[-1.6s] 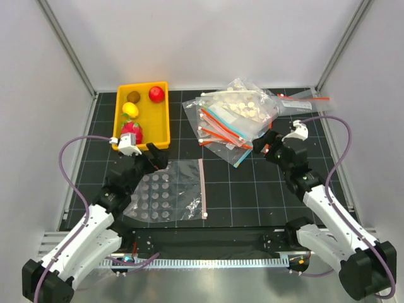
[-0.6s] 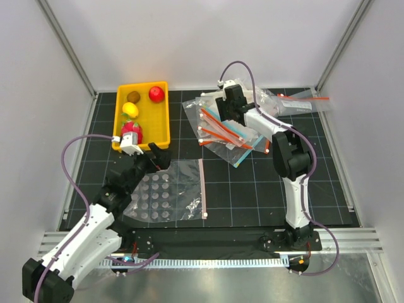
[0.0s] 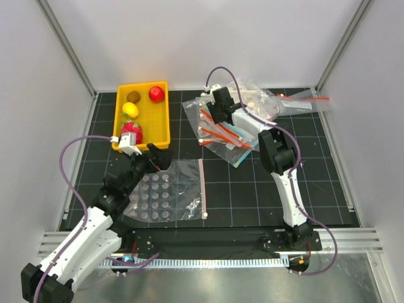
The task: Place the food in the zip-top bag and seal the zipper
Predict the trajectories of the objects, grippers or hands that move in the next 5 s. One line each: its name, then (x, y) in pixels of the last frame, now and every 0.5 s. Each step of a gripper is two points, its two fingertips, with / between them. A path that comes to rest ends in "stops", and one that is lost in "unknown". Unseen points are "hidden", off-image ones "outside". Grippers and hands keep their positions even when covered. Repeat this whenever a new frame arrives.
clear bag with blue zipper: (235, 121) (228, 121) (221, 120) (205, 147) (206, 157) (200, 164) (196, 162) (193, 160) (200, 160) (211, 158) (211, 157)
robot's left gripper: (155, 152)/(173, 150) (156, 153)/(173, 150) (157, 152)/(174, 149) (167, 151)/(181, 150) (175, 152)/(186, 153) (181, 154)/(185, 154) (180, 153)/(180, 153) (175, 152)/(176, 152) (185, 154)/(185, 154) (191, 154)/(193, 154) (180, 157)/(189, 157)
robot's right gripper: (217, 119)/(224, 115) (224, 116)/(224, 116) (207, 114)/(207, 114) (201, 151)/(201, 151) (196, 153)/(196, 153) (190, 157)/(190, 157) (190, 156)/(196, 152) (190, 158)/(197, 154) (210, 143)/(210, 143) (219, 138)/(219, 138) (214, 142)/(214, 142)

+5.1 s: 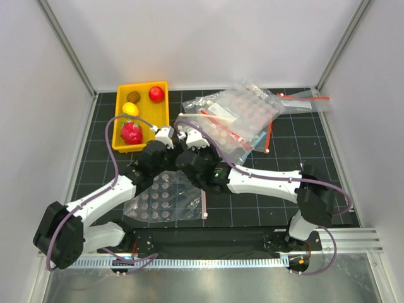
clear bag with blue zipper: (211, 157) (211, 156) (211, 155) (211, 154) (212, 153) (214, 151) (221, 151) stops
robot's left gripper: (181, 158)/(190, 158) (174, 154)/(190, 155) (185, 151)/(194, 151) (187, 150)/(188, 150) (181, 150)/(181, 150) (187, 148)/(188, 148) (198, 157)/(201, 158) (184, 151)/(201, 153) (147, 142)/(169, 136) (124, 133)/(144, 124) (123, 133)/(142, 126)
robot's right gripper: (213, 142)/(213, 142) (209, 144)/(209, 144) (206, 148)/(206, 148) (219, 141)/(219, 141) (223, 139)/(223, 139) (225, 135)/(225, 135) (221, 140)/(221, 140) (228, 139)/(228, 139) stops

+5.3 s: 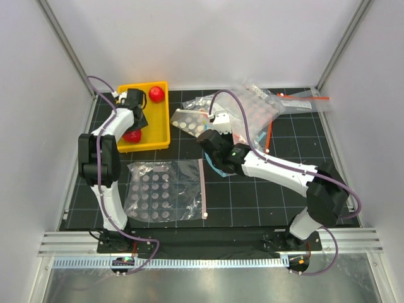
clear bag with blue zipper: (223, 151) (222, 152) (219, 154) (217, 157) (219, 156) (215, 155) (221, 156) (230, 156) (239, 154) (245, 153) (239, 153)
red dragon fruit: (132, 132) (138, 135) (157, 130) (177, 125) (196, 126) (206, 127) (212, 130) (218, 136) (232, 147) (245, 158) (228, 159)
robot's left gripper: (125, 133)/(139, 128) (130, 139)/(145, 130) (148, 137)/(162, 129) (168, 129)/(181, 128) (186, 128)/(197, 134) (195, 130)/(205, 137) (203, 131)/(212, 139) (207, 139)/(218, 149) (206, 136)/(222, 148) (191, 126)/(211, 132) (186, 145)/(205, 145)
robot's right gripper: (225, 140)/(225, 140) (223, 141)/(224, 141) (216, 144)/(216, 144) (207, 149)/(207, 149) (205, 144)/(205, 144) (212, 140)/(212, 140) (218, 141)/(218, 141) (230, 135)/(230, 135) (232, 135)/(232, 135) stops

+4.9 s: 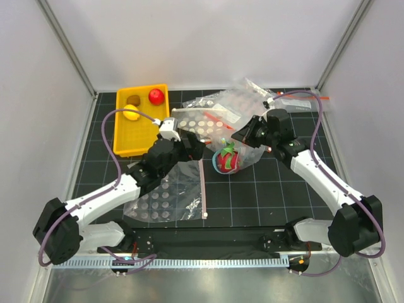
clear bag with blue zipper: (239, 153) (244, 150) (245, 150) (245, 150) (244, 150) (239, 147) (248, 141) (245, 151) (241, 154) stops
red dragon fruit: (228, 159) (231, 155) (236, 156) (237, 157) (237, 156) (237, 151) (250, 153) (256, 160) (254, 164) stops
robot's left gripper: (185, 143)/(205, 143) (204, 154)/(217, 154) (211, 156)/(221, 156) (220, 154)/(225, 155) (226, 157)/(226, 157) (222, 139)/(222, 139) (230, 134)/(230, 134) (219, 158)/(219, 158) (217, 150)/(217, 150) (194, 143)/(215, 144) (160, 117)/(181, 110)
robot's right gripper: (233, 136)/(233, 136) (238, 133)/(238, 133) (238, 135)/(238, 135) (238, 135)/(238, 135) (241, 135)/(241, 135) (263, 127)/(263, 127) (274, 117)/(274, 117) (252, 127)/(264, 129) (244, 137)/(250, 136) (246, 136)/(246, 136) (247, 135)/(247, 135)

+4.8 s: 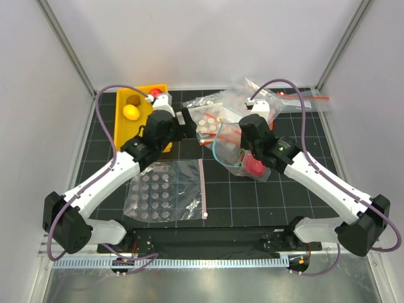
yellow lemon: (131, 112) hidden (132, 113) (131, 114) (140, 117) (169, 123) (209, 132) (226, 148) (234, 159) (235, 163) (235, 163)
robot's left gripper: (173, 128)/(195, 125) (141, 104)/(161, 93) (127, 112)/(145, 102) (124, 120)/(139, 111) (130, 126)/(140, 118) (169, 125)/(180, 117) (205, 141)/(217, 142) (224, 149)/(236, 155) (219, 150)/(236, 158) (193, 130)/(215, 134) (159, 113)/(179, 105)

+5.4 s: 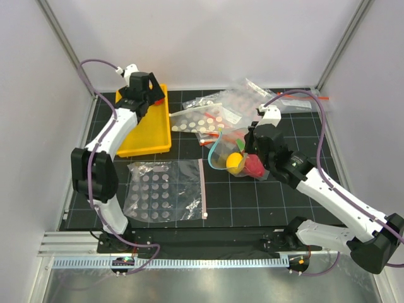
brown kiwi: hidden hidden (133, 101) hidden hidden hidden (201, 125) (221, 143) (226, 157) (223, 161) (223, 161)
robot's left gripper: (139, 102)/(158, 92) (125, 101)/(143, 94) (125, 103)/(143, 98) (125, 104)/(143, 102) (127, 105)/(139, 104) (137, 106)/(150, 101) (191, 130)/(204, 128) (215, 142)/(228, 147) (218, 147)/(238, 155) (201, 133)/(224, 139) (169, 121)/(190, 117)

